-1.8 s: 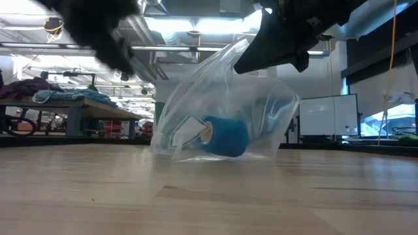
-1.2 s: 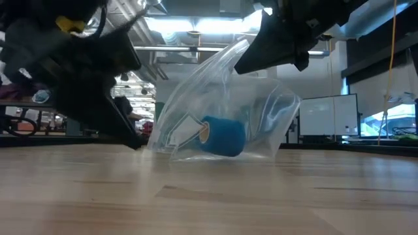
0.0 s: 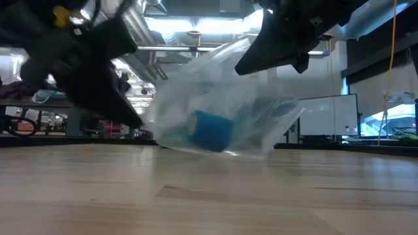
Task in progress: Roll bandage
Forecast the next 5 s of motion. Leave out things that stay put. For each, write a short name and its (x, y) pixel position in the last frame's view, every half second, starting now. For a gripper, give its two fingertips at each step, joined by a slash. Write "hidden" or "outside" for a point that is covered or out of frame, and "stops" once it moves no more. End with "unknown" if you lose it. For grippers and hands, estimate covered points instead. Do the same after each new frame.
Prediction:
clear plastic zip bag: (221, 104) (191, 93) (191, 91) (191, 95) (191, 99) (191, 107) (200, 98) (208, 99) (207, 99) (209, 98) (230, 98)
blue bandage roll: (211, 131) (171, 112) (169, 111) (169, 113) (170, 115) (176, 123) (182, 112) (190, 116) (189, 116) (190, 116) (212, 122)
robot's left gripper: (146, 129)/(146, 129) (108, 84)/(108, 84) (108, 80)/(108, 80) (107, 79)/(107, 79) (112, 74)/(112, 74) (107, 80)/(107, 80) (116, 75)/(115, 75) (134, 77)/(130, 73) (135, 74)/(132, 72) (141, 73)/(141, 73) (137, 81)/(137, 81)
robot's right gripper: (237, 73)/(237, 73) (234, 42)/(237, 51) outside/(163, 1) (111, 50)/(122, 57) (113, 67)/(120, 69) (126, 77)/(127, 77) (133, 60)/(134, 61) (137, 64)/(138, 65) (137, 64)/(138, 65) (142, 66)/(143, 66) (174, 71)/(174, 71)

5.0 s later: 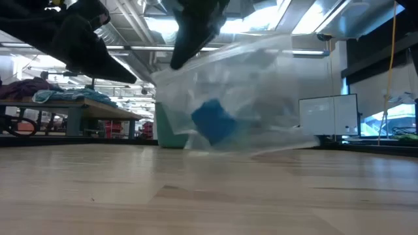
clear plastic zip bag: (232, 98) (227, 99) (226, 99) (227, 100) (227, 100) (225, 98) (222, 97) (212, 105) (214, 106) (217, 106) (219, 102)
blue bandage roll: (214, 122) (203, 120) (200, 119) (201, 119) (202, 119) (204, 117) (205, 117) (200, 128) (199, 129) (200, 128) (201, 123)
robot's left gripper: (137, 80)/(137, 80) (142, 56)/(140, 53) (158, 73)/(154, 70) (162, 69)/(160, 68) (162, 75)/(162, 75) (153, 97)/(153, 97) (146, 108)/(146, 108) (144, 111)/(144, 111) (146, 106)/(146, 106) (148, 104)/(148, 104) (151, 99)/(150, 100)
robot's right gripper: (176, 69)/(177, 69) (168, 63)/(168, 63) (167, 63)/(168, 63) (167, 63)/(168, 63) (168, 64)/(168, 64) (194, 51)/(194, 51) (228, 28)/(228, 28) outside/(249, 4) (257, 23)/(259, 35) (214, 71)/(224, 78) (212, 81)/(212, 82)

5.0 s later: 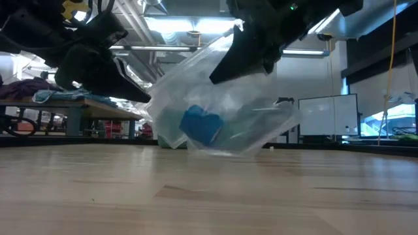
clear plastic zip bag: (219, 104) (214, 76) (199, 76) (193, 101) (196, 98) (195, 113) (197, 116) (198, 111) stops
blue bandage roll: (201, 125) (197, 87) (186, 79) (181, 107) (185, 103) hidden hidden hidden hidden hidden hidden
robot's left gripper: (151, 99)/(150, 100) (115, 71)/(110, 69) (91, 67)/(83, 59) (90, 66)/(81, 58) (93, 61)/(84, 52) (93, 61)/(84, 52) (93, 61)/(84, 51) (92, 61)/(84, 52) (91, 61)/(81, 52) (97, 37)/(91, 31) (94, 42)/(93, 41)
robot's right gripper: (212, 81)/(213, 83) (208, 44)/(209, 44) (197, 41)/(197, 41) (187, 81)/(187, 81) (191, 83)/(192, 83) (181, 96)/(181, 96) (194, 102)/(194, 102) (181, 84)/(195, 88) outside/(150, 12) (199, 25)/(199, 30) (281, 36)/(280, 37)

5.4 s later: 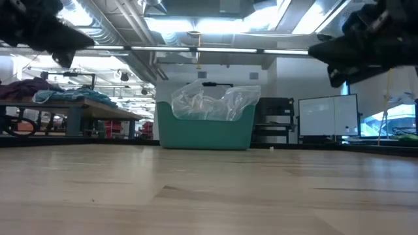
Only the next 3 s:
robot's left gripper: (95, 46)/(94, 45) (85, 32)/(84, 30) (96, 40)/(95, 39) stops
robot's right gripper: (308, 50)/(307, 52) (338, 37)/(336, 39) (346, 45)/(344, 47) (342, 50)/(340, 51) stops

